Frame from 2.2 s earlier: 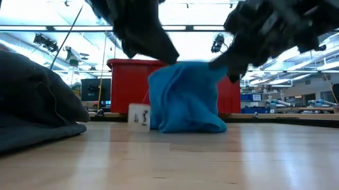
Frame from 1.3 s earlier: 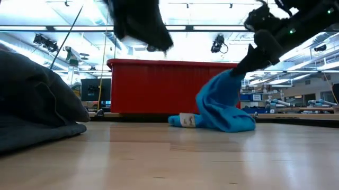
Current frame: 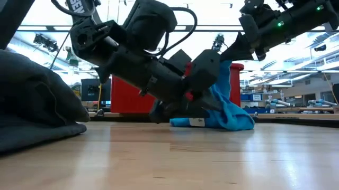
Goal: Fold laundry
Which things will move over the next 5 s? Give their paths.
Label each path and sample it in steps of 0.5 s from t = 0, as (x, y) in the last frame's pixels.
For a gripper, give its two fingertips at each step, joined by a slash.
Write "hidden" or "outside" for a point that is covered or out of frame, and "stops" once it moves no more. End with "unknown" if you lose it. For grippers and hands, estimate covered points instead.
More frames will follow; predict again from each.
blue cloth with white tag: (219, 103) (219, 102) (231, 96) (297, 71) (230, 98) (202, 116) (193, 125) (192, 128) (192, 128) (190, 128) (196, 127)
dark gray folded garment: (33, 103) (33, 103) (33, 103) (33, 103) (33, 103) (33, 103) (33, 103) (33, 103) (33, 104) (33, 110) (32, 111)
robot's left gripper: (209, 114)/(221, 107) (222, 127)/(238, 122) (208, 112)/(208, 112) outside (164, 54)/(164, 54) (138, 102)/(139, 102) (114, 98)/(118, 101) (136, 77)/(137, 77) (135, 91)/(124, 96) (137, 115)/(125, 126) (137, 133)/(134, 136)
robot's right gripper: (218, 60)/(218, 60) (221, 64)/(221, 65) (231, 65)/(231, 65) outside (232, 45)/(232, 45) (199, 84)/(202, 86) (231, 128)/(233, 128) (233, 94)/(231, 95) (273, 94)/(253, 97) (271, 144)/(244, 135) (252, 140)/(248, 138)

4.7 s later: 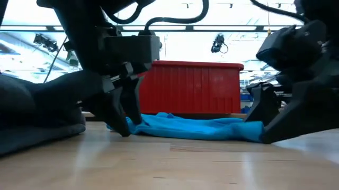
blue cloth with white tag: (190, 128) (200, 126) (236, 92) (232, 115) (229, 118) (229, 120) (220, 123) (213, 124) stops
robot's left gripper: (138, 125)/(128, 136) (142, 128)/(141, 128) (204, 52)/(204, 52) (184, 104)/(184, 104) (196, 97)/(200, 97) (206, 117)/(210, 117) (175, 120)/(178, 123) (178, 118)/(181, 121) (177, 107)/(180, 109) (182, 107)/(185, 108) (158, 100)/(162, 96)
robot's right gripper: (260, 141)/(240, 133) (271, 126)/(269, 126) (278, 81)/(278, 81) (261, 105)/(262, 105) (249, 102)/(255, 99) (249, 129)/(253, 126) (268, 122)/(261, 128) (250, 130)/(249, 130) (245, 123)/(243, 127) (248, 127)/(247, 129) (238, 106)/(237, 111)

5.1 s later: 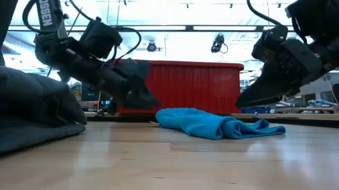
blue cloth with white tag: (215, 125) (224, 125) (234, 125) (241, 125) (242, 125) (243, 125) (238, 125) (237, 126) (237, 125) (235, 125) (225, 118)
robot's left gripper: (154, 107)/(159, 102) (169, 128)/(179, 123) (177, 131)/(182, 129) (178, 132)/(186, 129) (177, 133)/(186, 130) (178, 132)/(187, 128) (176, 124)/(184, 119) (161, 125)/(170, 120) (164, 130)/(176, 126) (169, 127)/(177, 124) (178, 128)/(179, 128)
robot's right gripper: (237, 102)/(236, 107) (233, 97)/(231, 101) (218, 88)/(220, 92) (211, 106)/(216, 108) (213, 109)/(217, 109) (214, 113)/(216, 114) (214, 113)/(218, 115) (214, 110)/(220, 119) (203, 123)/(209, 132) (203, 128)/(206, 133) (203, 127)/(204, 128)

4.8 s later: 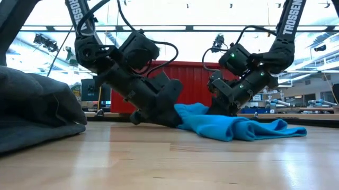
blue cloth with white tag: (233, 125) (214, 107) (222, 99) (218, 103) (207, 113) (204, 117) (200, 118) (192, 119) (188, 120) stops
robot's left gripper: (176, 132)/(180, 130) (181, 96)/(181, 96) (187, 44)/(187, 44) (207, 90)/(207, 90) (172, 122)/(174, 122) (174, 103)/(182, 102) (191, 104)/(198, 103) (169, 99)/(176, 98) (154, 108)/(161, 104) (120, 115)/(137, 109) (136, 137)/(158, 127)
robot's right gripper: (204, 130)/(205, 132) (197, 90)/(197, 90) (214, 53)/(214, 54) (241, 99)/(240, 100) (220, 118)/(221, 120) (211, 111)/(218, 118) (211, 86)/(217, 92) (221, 100)/(226, 103) (223, 87)/(224, 99) (206, 103)/(211, 116) (197, 120)/(202, 132)

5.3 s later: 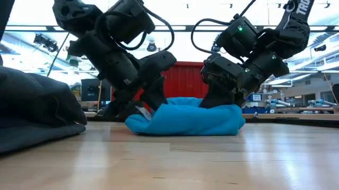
blue cloth with white tag: (188, 118) (190, 115) (136, 57) (68, 60) (0, 62) (0, 70) (0, 75) stops
dark gray folded garment: (32, 109) (32, 109) (32, 109) (28, 110) (23, 111) stops
robot's left gripper: (152, 139)/(165, 132) (174, 121)/(175, 120) (123, 64)/(123, 62) (5, 59)/(2, 56) outside outside outside outside (69, 82)/(65, 76) (172, 69)/(178, 65) (172, 65)/(176, 66)
robot's right gripper: (196, 119)/(200, 129) (196, 115)/(196, 117) (147, 56)/(147, 58) (59, 36)/(60, 39) outside outside/(5, 98) (27, 17)/(56, 40) (118, 66)/(130, 70) (185, 72)/(191, 77) (206, 96)/(212, 98) (218, 106)/(223, 101)

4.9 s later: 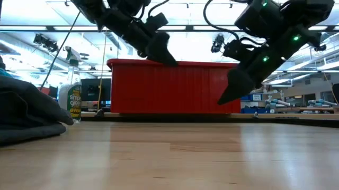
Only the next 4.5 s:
red plastic bin: (175, 87) (175, 87) (175, 87) (174, 87) (174, 87) (174, 88) (175, 91) (175, 94) stops
robot's left gripper: (173, 64)/(177, 64) (162, 66)/(165, 67) (151, 43)/(154, 43) (144, 44)/(147, 45) (142, 52)/(146, 52) (143, 62)/(147, 62) (146, 70)/(149, 68) (146, 73)/(149, 72) stops
robot's right gripper: (219, 104)/(225, 101) (215, 108)/(222, 102) (222, 85)/(229, 81) (222, 56)/(229, 56) (224, 57)/(231, 58) (214, 41)/(221, 42) (205, 65)/(212, 64) (204, 76)/(210, 76) (195, 66)/(201, 66) (196, 94)/(203, 93)

